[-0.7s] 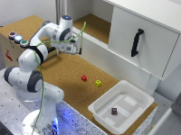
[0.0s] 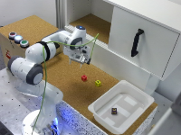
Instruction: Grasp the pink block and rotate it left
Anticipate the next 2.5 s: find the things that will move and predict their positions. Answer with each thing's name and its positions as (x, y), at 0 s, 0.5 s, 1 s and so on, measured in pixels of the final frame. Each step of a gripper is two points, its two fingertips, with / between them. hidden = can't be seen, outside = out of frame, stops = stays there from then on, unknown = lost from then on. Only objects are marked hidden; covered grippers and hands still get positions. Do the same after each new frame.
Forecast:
gripper: (81, 63)/(72, 60) (84, 71)/(75, 67) (87, 74)/(80, 69) (89, 77)/(82, 72) (89, 77)/(83, 72) (87, 76)/(84, 74)

